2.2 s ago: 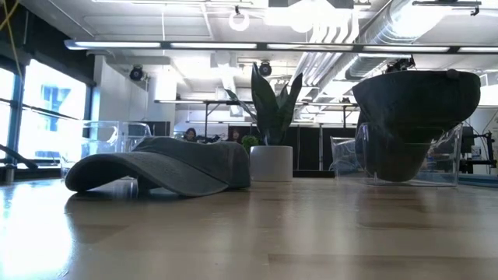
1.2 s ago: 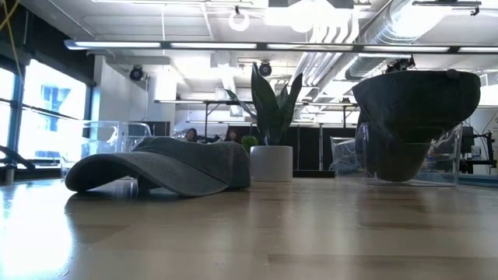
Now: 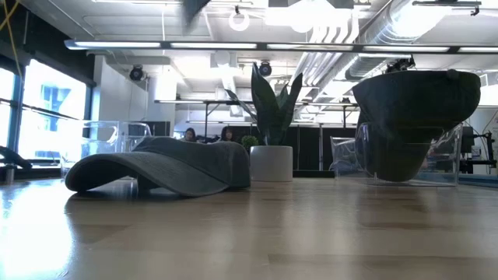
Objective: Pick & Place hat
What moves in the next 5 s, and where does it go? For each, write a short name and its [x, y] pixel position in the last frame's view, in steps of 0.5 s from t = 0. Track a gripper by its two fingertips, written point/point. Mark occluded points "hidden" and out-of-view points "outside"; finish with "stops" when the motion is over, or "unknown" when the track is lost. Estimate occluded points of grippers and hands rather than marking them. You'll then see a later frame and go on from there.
dark baseball cap: [193, 4] [155, 41] [133, 100] [118, 113] [108, 113] [104, 112] [101, 114] stops
robot's left gripper: outside [168, 11]/[168, 11] [147, 76]/[147, 76] [125, 84]/[125, 84] [87, 92]/[71, 75] [105, 50]/[92, 23] [81, 78]/[80, 72] [71, 69]/[70, 67] [125, 14]/[129, 3] outside outside
robot's right gripper: outside outside outside outside outside outside outside outside outside [221, 37]/[226, 55] outside

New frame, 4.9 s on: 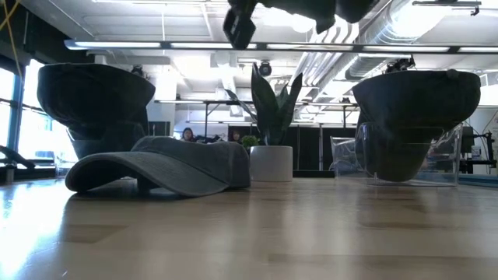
grey baseball cap: [165, 166] [165, 166] [186, 109] [207, 52] [239, 5] [295, 2] hidden hidden hidden hidden hidden
robot's right gripper: outside [228, 111]/[242, 124] [193, 131]/[204, 150] outside outside outside outside outside outside outside outside

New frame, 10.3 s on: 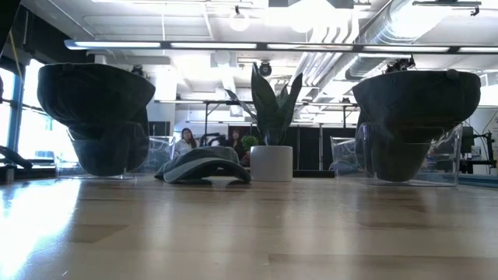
grey baseball cap: hidden hidden hidden [414, 18] [388, 58] [375, 89] [383, 109] [387, 114] [393, 116] [400, 115] [404, 115]
dark baseball cap: [415, 119] [415, 119] [415, 119] [415, 119] [415, 119] [415, 119] [417, 120] [417, 120] [420, 120] [426, 120] [430, 120]
robot's right gripper: outside outside outside outside [380, 12]/[379, 12] [368, 68]/[368, 68] [398, 73]/[396, 74] [434, 71]/[423, 79] [402, 67]/[391, 79] [440, 73]/[435, 78] [439, 56]/[429, 70]

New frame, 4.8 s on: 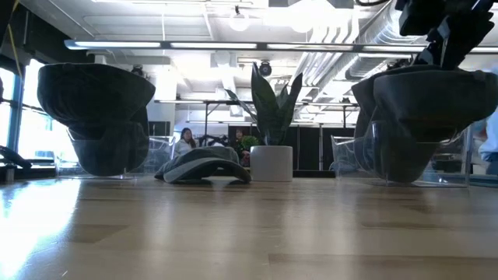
grey baseball cap: [405, 115] [404, 115] [402, 116] [394, 118] [392, 119] [403, 118] [404, 118] [409, 118] stops
grey-green baseball cap: [204, 165] [204, 165] [204, 165] [204, 165] [204, 165] [204, 165] [204, 165] [204, 165] [204, 165] [210, 165] [243, 165]
clear plastic bin: [403, 156] [403, 156] [403, 156] [403, 156] [403, 156] [404, 156] [407, 156] [411, 156] stops
robot's left gripper: outside outside outside outside outside [380, 52]/[396, 28] [363, 23]/outside [270, 32]/[279, 16] [218, 75]/[223, 70] [216, 142]/[225, 143] [235, 161]/[240, 160]
robot's right gripper: [444, 69]/[435, 79] [405, 10]/[399, 25] [396, 81]/[395, 81] [365, 79]/[365, 80] [401, 73]/[401, 73] [481, 93]/[481, 93] [402, 84]/[402, 84] [496, 91]/[496, 91] [408, 20]/[408, 20] outside outside

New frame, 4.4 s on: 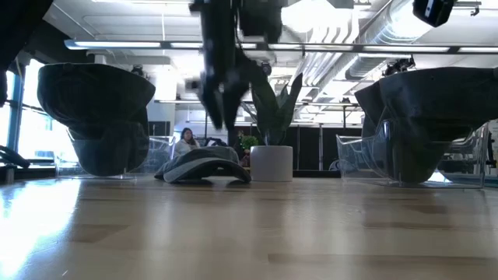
grey-green baseball cap: [204, 165] [237, 165] [266, 166] [274, 167] [279, 167] [289, 156] [273, 113] [274, 76] [276, 40] hidden hidden
robot's left gripper: [216, 128]/[226, 129] [224, 162]/[229, 162] [271, 86]/[277, 78] [236, 121]/[252, 113] [226, 166]/[254, 154] [248, 184]/[253, 180] [283, 24]/[284, 23] outside outside outside outside

